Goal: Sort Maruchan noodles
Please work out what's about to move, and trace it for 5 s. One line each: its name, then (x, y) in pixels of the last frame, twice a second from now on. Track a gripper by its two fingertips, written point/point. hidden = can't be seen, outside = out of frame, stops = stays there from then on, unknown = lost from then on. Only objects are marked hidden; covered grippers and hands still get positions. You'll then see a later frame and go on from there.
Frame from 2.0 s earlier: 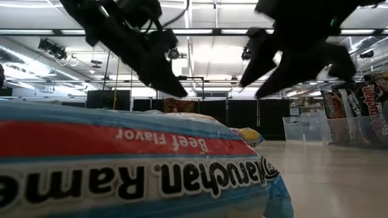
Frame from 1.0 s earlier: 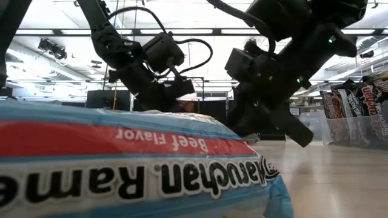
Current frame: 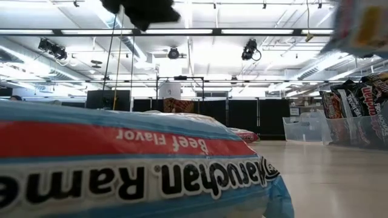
blue beef flavor ramen packet: (130, 167) (130, 167) (130, 167) (130, 167) (130, 167) (130, 167) (129, 167) (129, 167) (198, 165) (225, 156) (220, 130)
robot's left gripper: (179, 18)/(172, 5) outside outside outside (201, 8)/outside (169, 29)/(165, 9) outside outside (152, 120)/(146, 130) (170, 100)/(167, 99) (183, 141)/(189, 149)
robot's right gripper: outside outside outside outside outside outside outside (285, 70)/(253, 69) (308, 101)/(278, 93) outside/(342, 71) (385, 149)/(293, 75)

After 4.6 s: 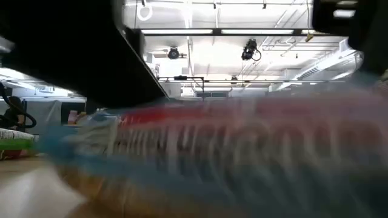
blue beef flavor ramen packet: (227, 154) (219, 124) (210, 94) (203, 70) hidden hidden hidden hidden hidden hidden hidden
robot's left gripper: (177, 119)/(177, 124) (174, 148)/(180, 157) (167, 158)/(172, 169) (142, 48)/(141, 45) outside outside (163, 22)/(166, 16) (129, 78)/(134, 80) (124, 115)/(126, 121) (115, 131)/(115, 137) (117, 135)/(117, 135)
robot's right gripper: outside/(361, 82) (336, 125)/(271, 62) (262, 106)/(229, 61) outside outside outside outside outside (332, 12)/(315, 26) (288, 37)/(277, 47) (243, 48)/(238, 48)

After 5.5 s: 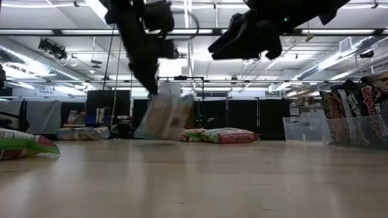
blue and yellow ramen packet: (164, 118) (188, 89) (196, 79) (279, 54) (349, 33) hidden hidden hidden hidden hidden hidden
robot's left gripper: (157, 97)/(157, 97) (184, 62)/(184, 62) (196, 49)/(196, 49) (182, 31)/(182, 18) (164, 13)/outside outside outside (108, 75)/(112, 74) (75, 114)/(81, 119) (71, 123)/(73, 131) (80, 135)/(80, 136)
robot's right gripper: (212, 57)/(208, 51) (196, 71)/(193, 61) (203, 78)/(200, 72) (214, 67)/(211, 65) outside outside outside outside outside outside outside

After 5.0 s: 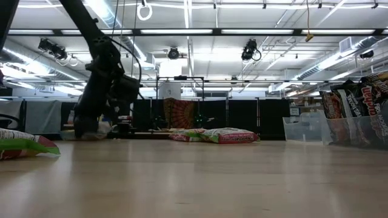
blue and yellow ramen packet: (86, 132) (146, 132) (190, 135) (198, 138) (205, 139) (206, 139) (203, 132) hidden hidden hidden hidden
robot's left gripper: (78, 135)/(78, 137) (148, 120)/(148, 120) (172, 85)/(174, 81) (131, 54)/(134, 53) (115, 62)/(116, 60) (120, 59)/(122, 56) (124, 55)/(125, 51) (119, 45)/(118, 40) (113, 24)/(110, 15) outside outside
robot's right gripper: outside (310, 14)/(288, 16) (255, 53)/(243, 51) (156, 93)/(171, 88) (224, 128)/(229, 114) (225, 147)/(219, 126) (211, 144)/(210, 135) (233, 47)/(233, 47) outside outside outside

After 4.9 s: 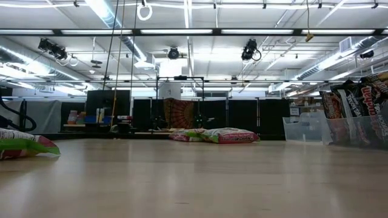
pink and green ramen packet: (230, 136) (230, 136) (230, 136) (232, 136) (237, 136) (266, 104) (299, 86) (314, 98) (311, 106) (307, 112) (303, 114)
robot's left gripper: outside (151, 7)/(149, 1) (121, 58)/(120, 57) (101, 104)/(100, 104) (110, 99)/(110, 100) (133, 91)/(133, 91) (157, 64)/(158, 62) (158, 65)/(160, 63) stops
robot's right gripper: outside outside (219, 68)/(217, 69) (205, 138)/(209, 129) (218, 139)/(221, 134) (246, 92)/(246, 92) (285, 70)/(285, 70) (311, 91)/(311, 91) (298, 94)/(298, 94) (294, 95)/(294, 95) (295, 96)/(294, 96)

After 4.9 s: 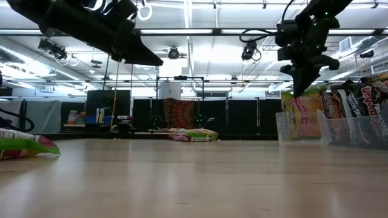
pink and green ramen packet: (304, 114) (303, 117) (304, 121) (303, 120) (302, 119) (300, 118) (297, 119) stops
robot's right gripper: (295, 96)/(294, 96) (293, 97)/(293, 97) (297, 106)/(296, 106) (292, 101)/(292, 101) (289, 104)/(289, 104) (291, 104)/(291, 104) (291, 107)/(291, 107) (289, 105)/(289, 104) (292, 103)/(294, 97) (289, 95)/(293, 89) (262, 87)/(266, 85)

